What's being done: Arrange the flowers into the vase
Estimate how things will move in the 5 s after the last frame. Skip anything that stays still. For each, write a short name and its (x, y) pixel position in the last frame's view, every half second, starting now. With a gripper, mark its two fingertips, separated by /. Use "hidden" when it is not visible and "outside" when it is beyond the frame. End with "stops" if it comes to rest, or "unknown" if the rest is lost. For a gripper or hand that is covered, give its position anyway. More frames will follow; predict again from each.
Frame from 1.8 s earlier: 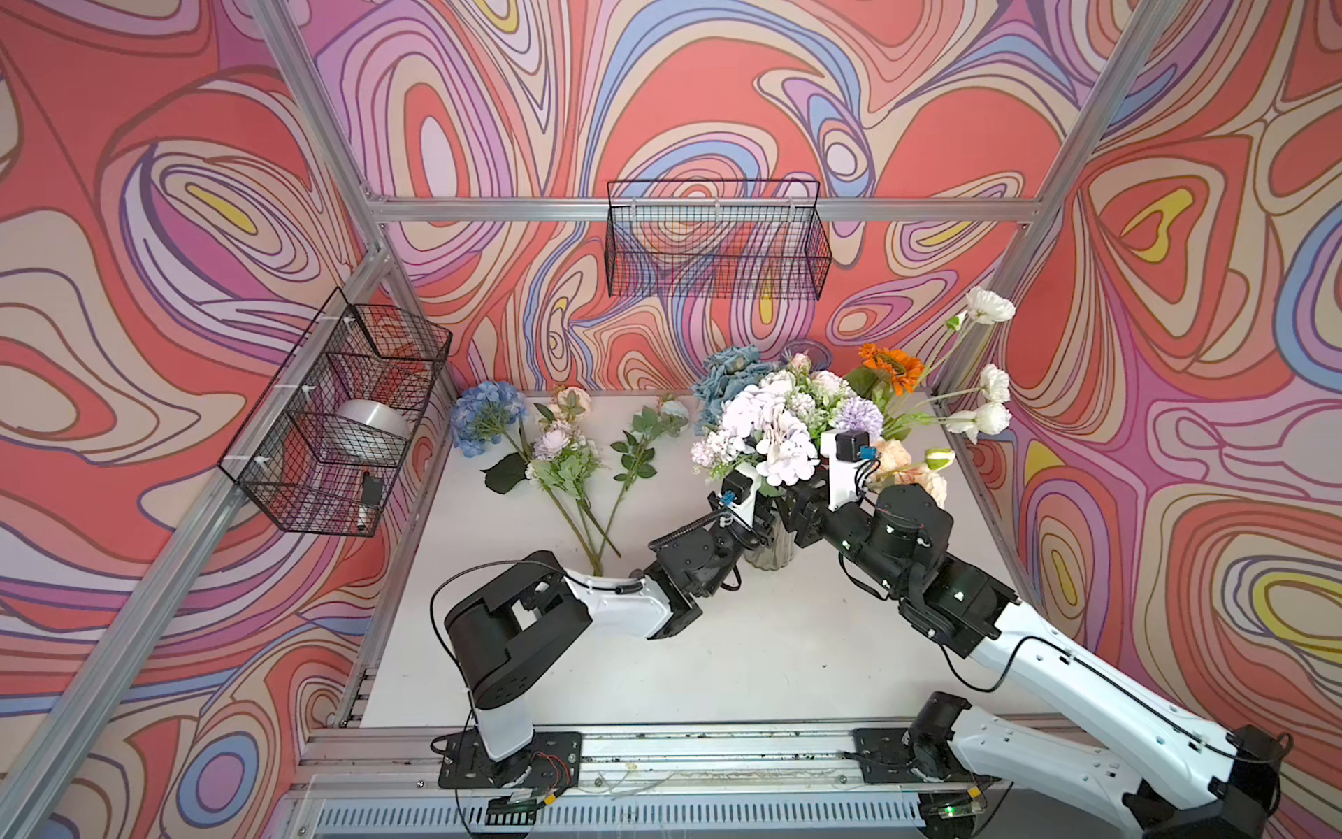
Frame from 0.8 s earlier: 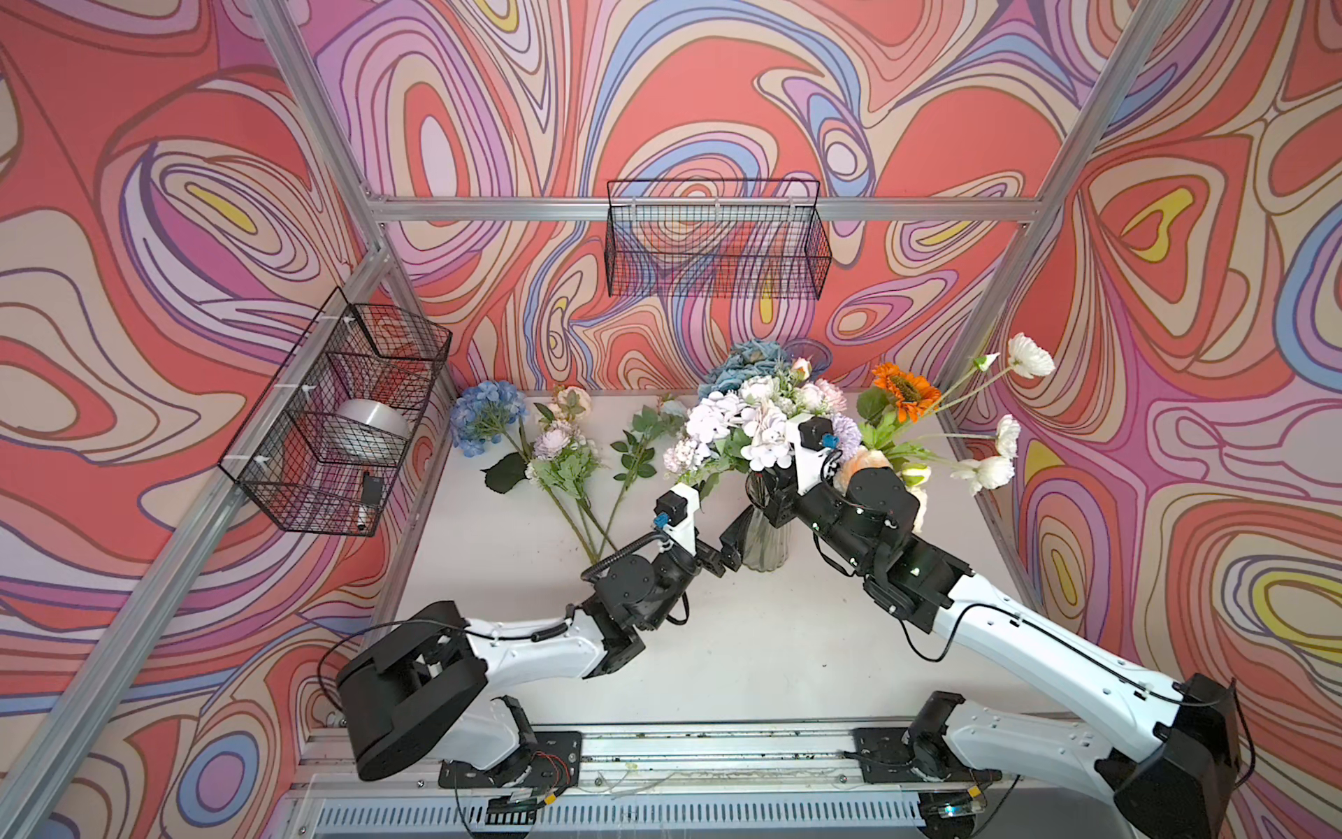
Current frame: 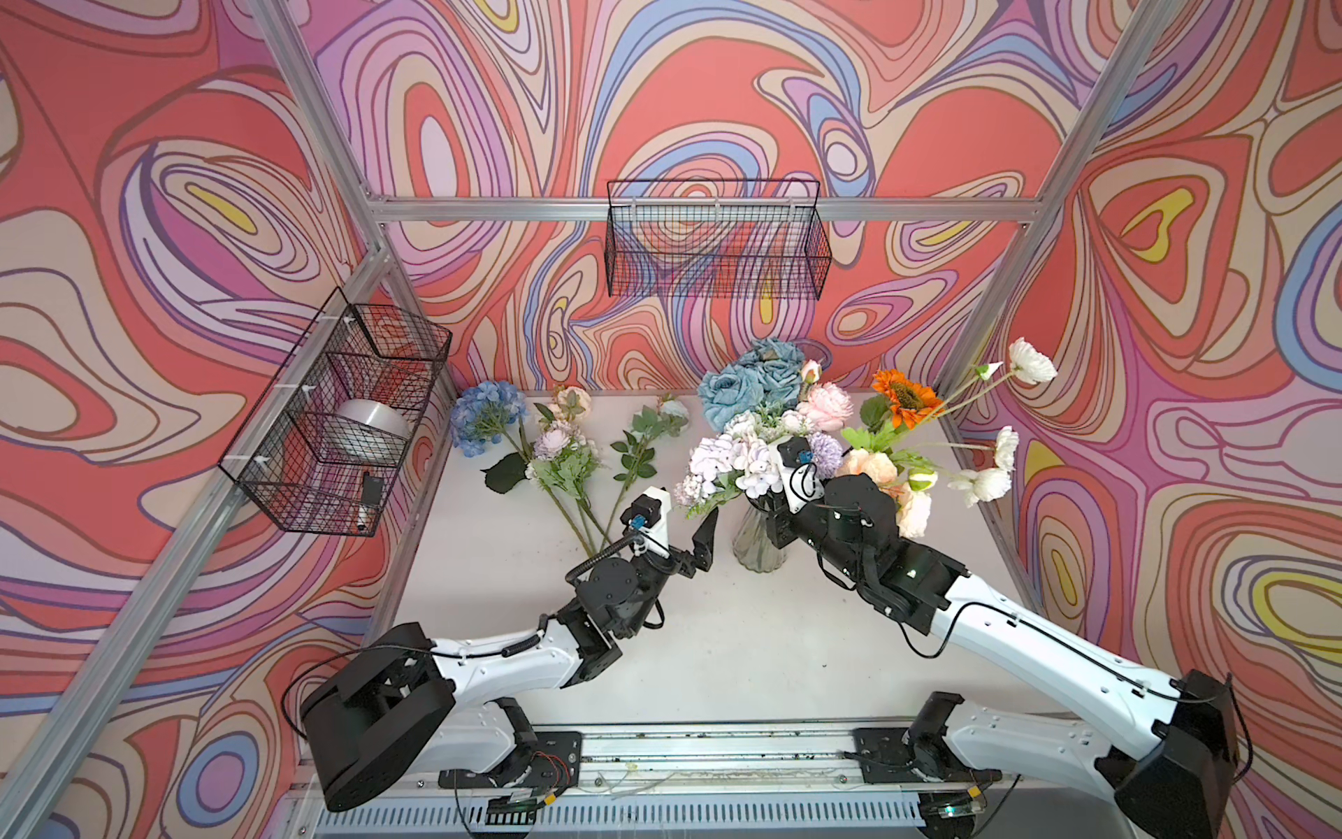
clear glass vase: (761, 533) (761, 533) (761, 533) (761, 533) (761, 533) (761, 533) (762, 532) (771, 528) (826, 509) (869, 477) (889, 458)
white and lilac flower bunch: (755, 468) (755, 476) (757, 481) (759, 482) (759, 482) (759, 482) (759, 482) (765, 479) (823, 452) (869, 411) (893, 386)
robot's left gripper: (666, 490)/(716, 509) (661, 490)/(711, 507) (645, 486)/(697, 503) (621, 464)/(676, 473) (624, 453)/(678, 460) (648, 457)/(698, 465) (647, 457)/(697, 465) (637, 459)/(688, 466) (626, 459)/(679, 465) (617, 468)/(671, 474) (616, 468)/(670, 475)
robot's right gripper: (758, 481)/(760, 479) (758, 495)/(767, 490) (765, 526)/(789, 516) (760, 570)/(806, 555) (754, 553)/(802, 531) (750, 533)/(798, 509) (746, 514)/(795, 496) (756, 495)/(791, 486) (815, 474)/(851, 473) (870, 436)/(905, 443) (873, 417)/(922, 429)

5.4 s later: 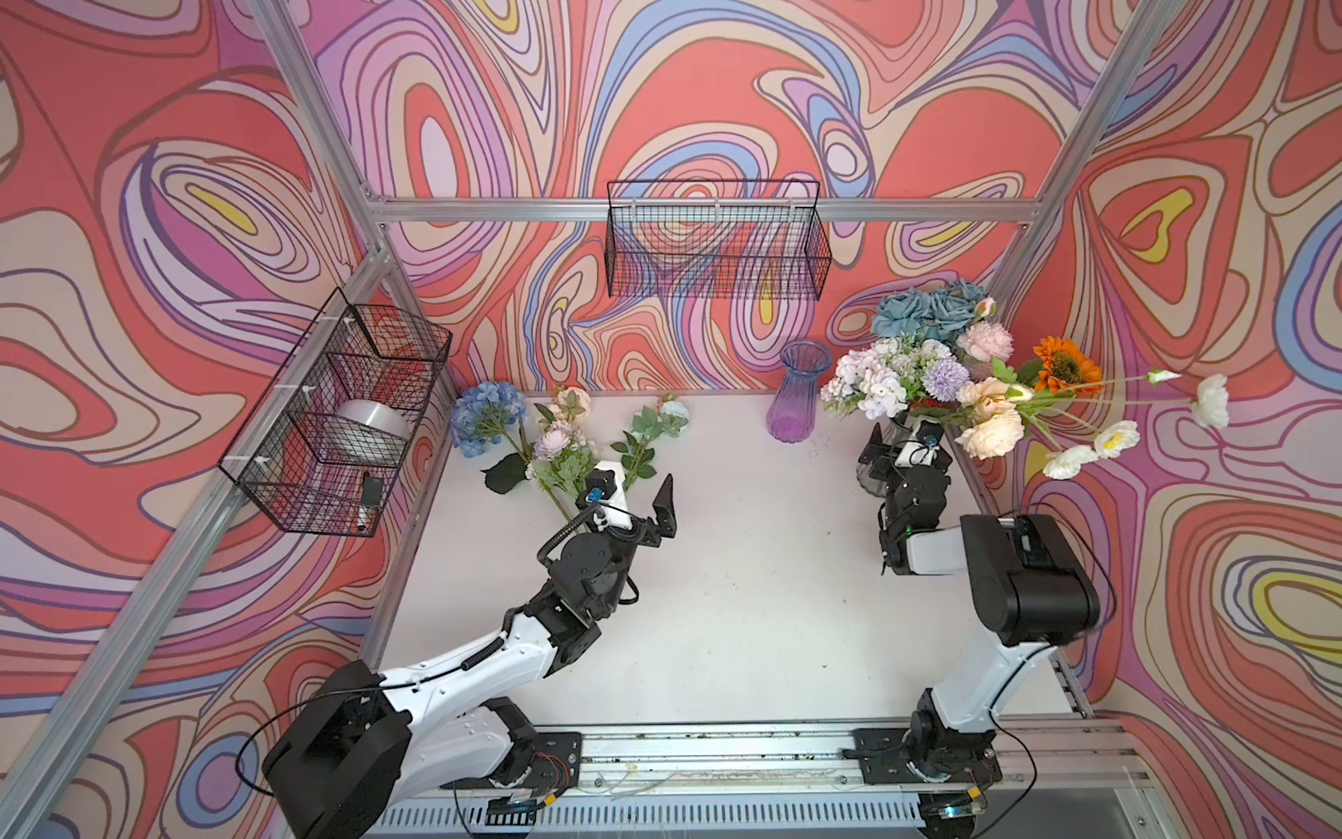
purple and blue glass vase: (797, 390) (797, 390) (797, 390) (796, 389) (794, 386) (789, 390) (760, 424) (728, 479) (724, 512) stops
robot's left gripper: (616, 469)/(670, 476) (598, 476)/(650, 475) (591, 483)/(641, 479) (578, 481)/(627, 475) (574, 480)/(623, 473) (573, 479)/(622, 472) (545, 493)/(590, 477) (541, 513)/(586, 496) (557, 513)/(601, 499) (586, 491)/(628, 486) (599, 511)/(632, 510)
robot's right gripper: (876, 426)/(927, 438) (835, 443)/(883, 453) (768, 421)/(814, 427) (770, 389)/(814, 396) (772, 369)/(816, 372) (777, 358)/(809, 359) (741, 402)/(775, 395) (681, 480)/(714, 463) (698, 498)/(735, 482) (699, 496)/(750, 475) (710, 533)/(758, 511)

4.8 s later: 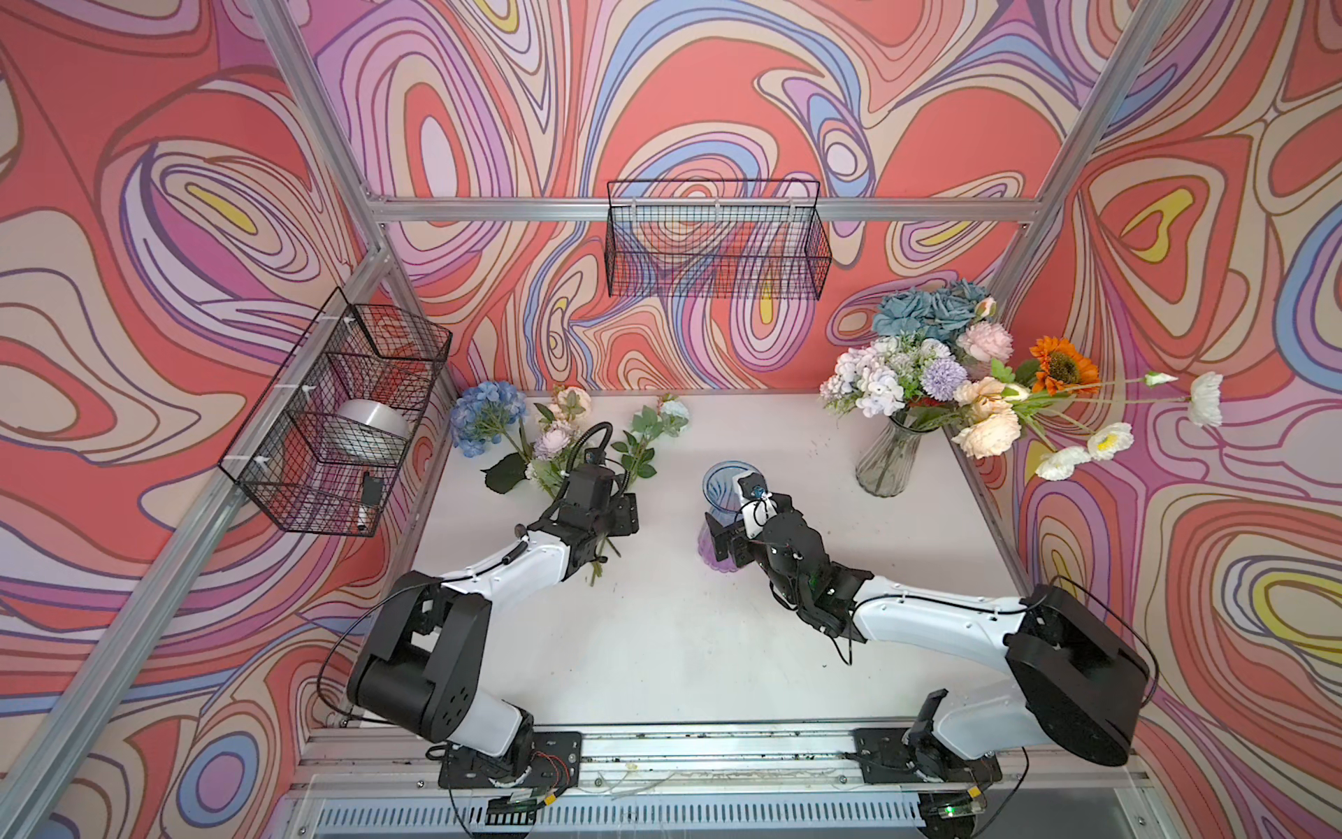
pale blue flower stem: (635, 461) (635, 461) (638, 461) (648, 446) (650, 419) (598, 361) (703, 339) (723, 336) (763, 299) (761, 353) (736, 402)
robot's left gripper: (598, 505)/(634, 503) (604, 514)/(630, 514) (616, 516)/(623, 517) (643, 516)/(645, 516) (647, 491)/(649, 491) (622, 465)/(624, 464) (681, 455)/(684, 455) (695, 456)/(700, 459) (599, 446)/(652, 444) (576, 481)/(626, 468) (575, 489)/(624, 475)
robot's right gripper: (707, 515)/(756, 493) (721, 552)/(767, 528) (749, 547)/(798, 527) (791, 517)/(846, 510) (787, 459)/(844, 453) (734, 421)/(778, 408) (688, 426)/(706, 412) (688, 420)/(689, 419) (715, 405)/(717, 404) (741, 414)/(743, 412) (723, 464)/(727, 462)

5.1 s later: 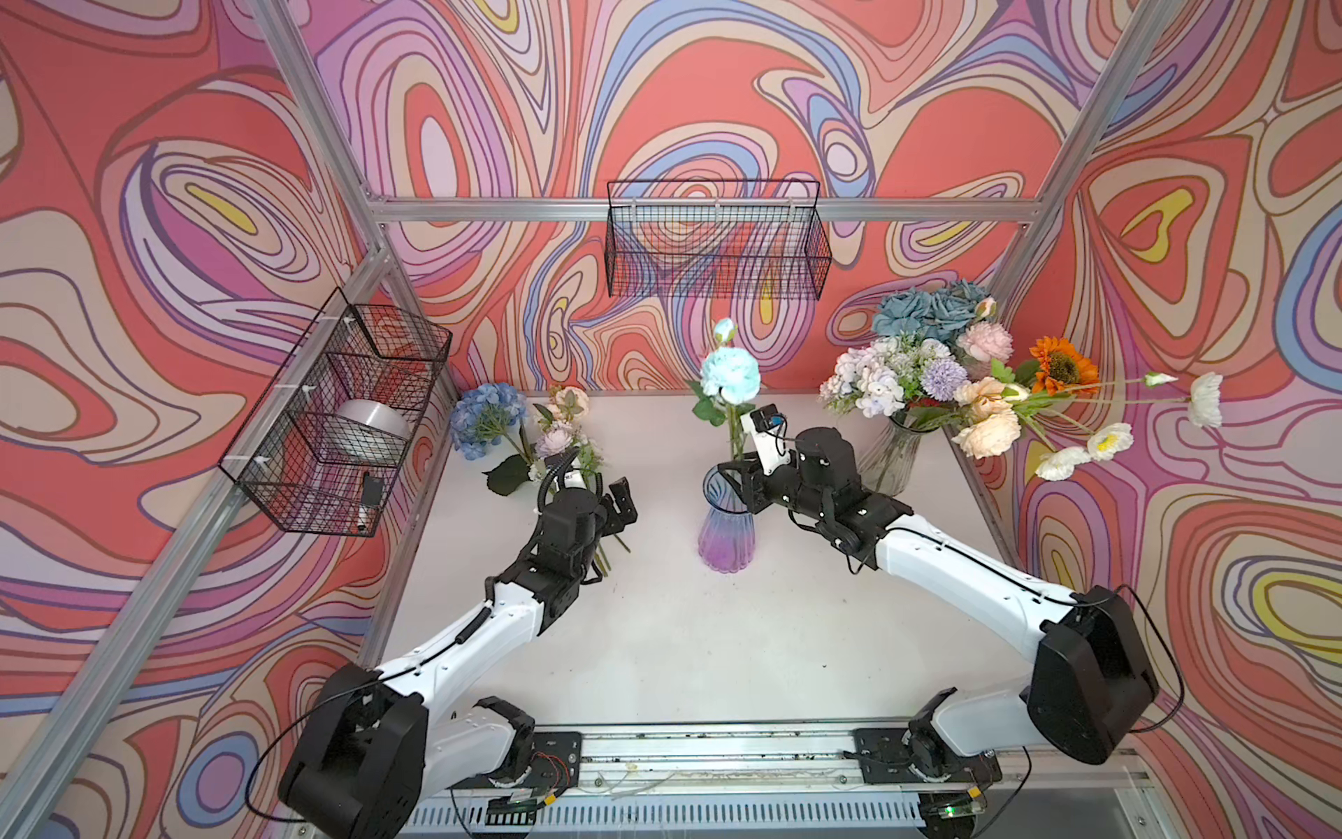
pink, white and lilac flower bunch: (568, 474) (568, 474) (568, 474) (570, 471) (587, 464) (618, 448) (623, 415) (637, 384) (685, 384) (694, 385) (745, 379)
small peach rose stem: (581, 449) (581, 449) (581, 449) (581, 447) (595, 443) (616, 448) stops
robot's left gripper: (579, 493)/(625, 480) (597, 505)/(627, 494) (599, 518)/(626, 505) (606, 514)/(620, 506) (614, 513)/(616, 511) (644, 496)/(646, 495) (646, 492)/(648, 491) (645, 454)/(648, 455) (676, 468)/(678, 469) (674, 466)/(694, 479) (628, 458)/(675, 467)
robot's right gripper: (719, 467)/(732, 460) (746, 452)/(794, 433) (765, 449)/(820, 436) (762, 451)/(817, 438) (765, 442)/(821, 429) (749, 441)/(787, 425) (736, 444)/(761, 430) (659, 475)/(681, 454) (656, 462)/(672, 447) (665, 453)/(667, 451) (720, 434)/(724, 432)

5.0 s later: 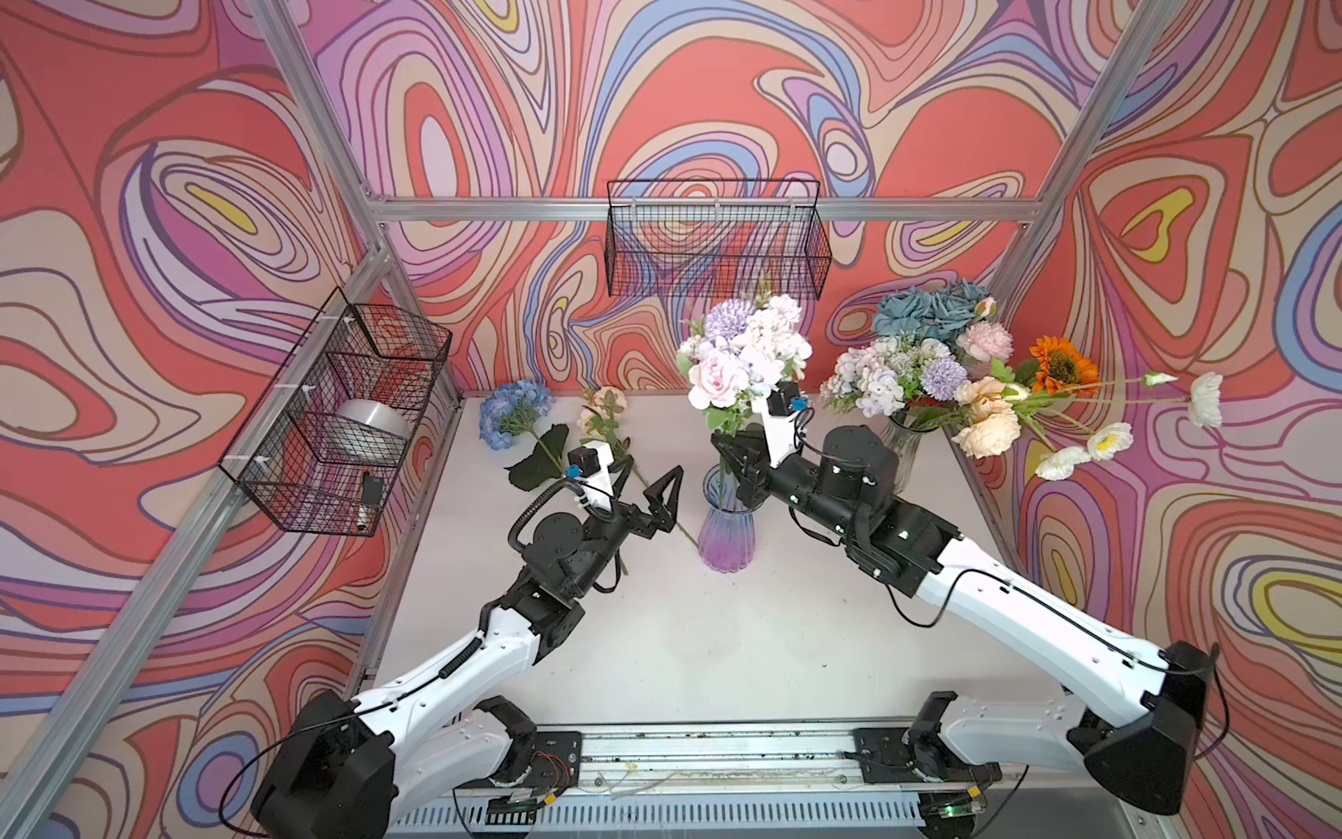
pink, white and lilac flower bunch: (744, 378) (757, 392) (722, 428) (700, 455) (700, 457) (716, 471) (724, 478) stops
blue hydrangea stem: (537, 449) (537, 449) (537, 449) (537, 449) (537, 449) (537, 449) (542, 447) (549, 445) (539, 451) (623, 336) (749, 325)
robot's left gripper: (633, 458)/(680, 469) (613, 478)/(654, 471) (610, 485)/(650, 476) (597, 486)/(639, 470) (558, 513)/(599, 486) (563, 511)/(601, 488) (575, 504)/(599, 490) (586, 497)/(588, 496) (579, 502)/(582, 500) (639, 452)/(643, 452) (711, 465)/(715, 467)
robot's right gripper: (713, 437)/(717, 435) (739, 440)/(743, 438) (711, 474)/(716, 472) (711, 485)/(730, 474) (729, 472)/(764, 454) (765, 458)/(820, 443) (779, 453)/(836, 440) (798, 448)/(859, 438) (793, 435)/(848, 420) (724, 429)/(757, 401) (705, 442)/(719, 421)

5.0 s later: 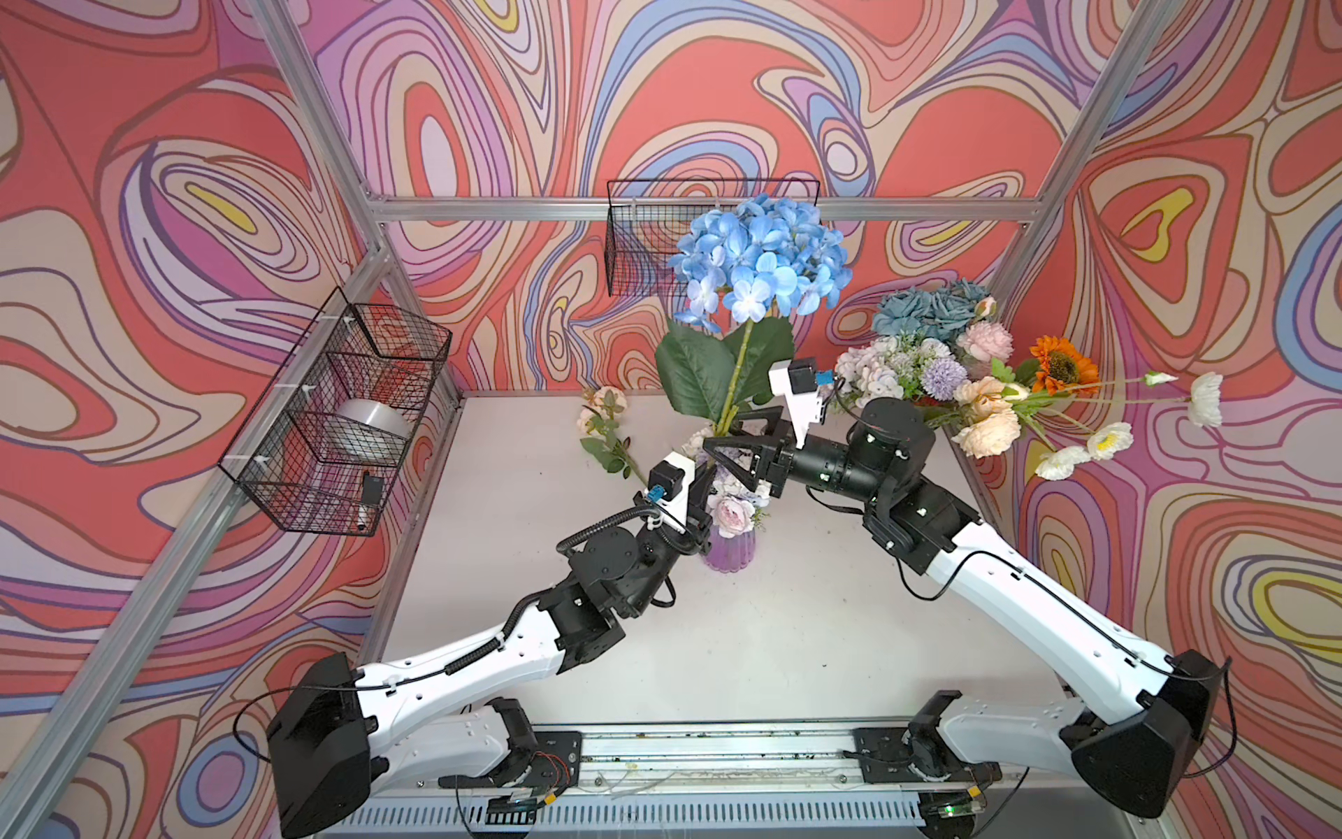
blue hydrangea stem: (749, 325) (756, 321) (777, 350) (819, 354) (844, 344) (859, 330) (896, 308) (884, 303) (843, 335) (806, 381) (822, 415)
robot's left gripper: (711, 465)/(715, 467) (720, 465)/(728, 470) (624, 440)/(687, 459) (670, 493)/(722, 522) (707, 505)/(756, 537) (707, 469)/(756, 493) (691, 452)/(739, 471) (688, 453)/(736, 472) stops
robot's right gripper: (705, 442)/(719, 421) (708, 444)/(710, 441) (737, 469)/(740, 465) (800, 461)/(805, 458) (816, 444)/(821, 442) (813, 433)/(819, 431) (830, 411)/(836, 409) (815, 396)/(820, 394) (767, 447)/(772, 445) (758, 463)/(770, 459) (781, 465)/(815, 456)

